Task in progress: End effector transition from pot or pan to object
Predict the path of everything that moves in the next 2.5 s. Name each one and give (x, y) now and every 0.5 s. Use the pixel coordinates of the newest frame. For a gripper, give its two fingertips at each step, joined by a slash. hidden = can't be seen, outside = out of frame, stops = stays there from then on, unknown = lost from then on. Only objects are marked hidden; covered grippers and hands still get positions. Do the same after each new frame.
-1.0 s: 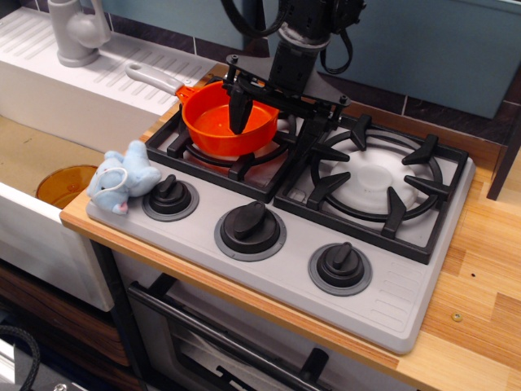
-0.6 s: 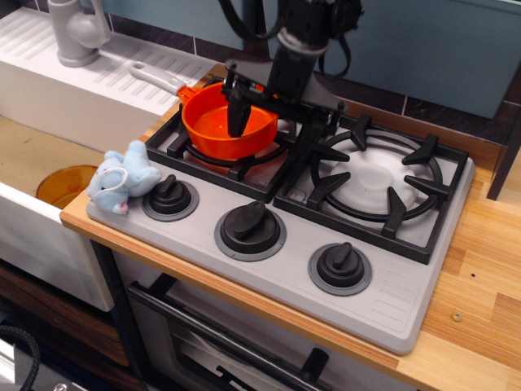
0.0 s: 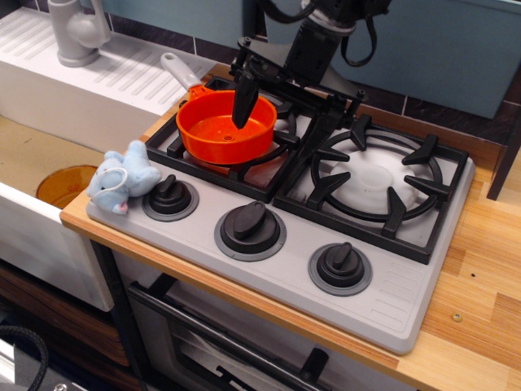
black robot gripper: (239, 127)/(303, 157) (199, 98)/(266, 134) (147, 106)/(207, 143) (120, 124)/(179, 158) (104, 138)/(163, 171) (94, 148)/(152, 180)

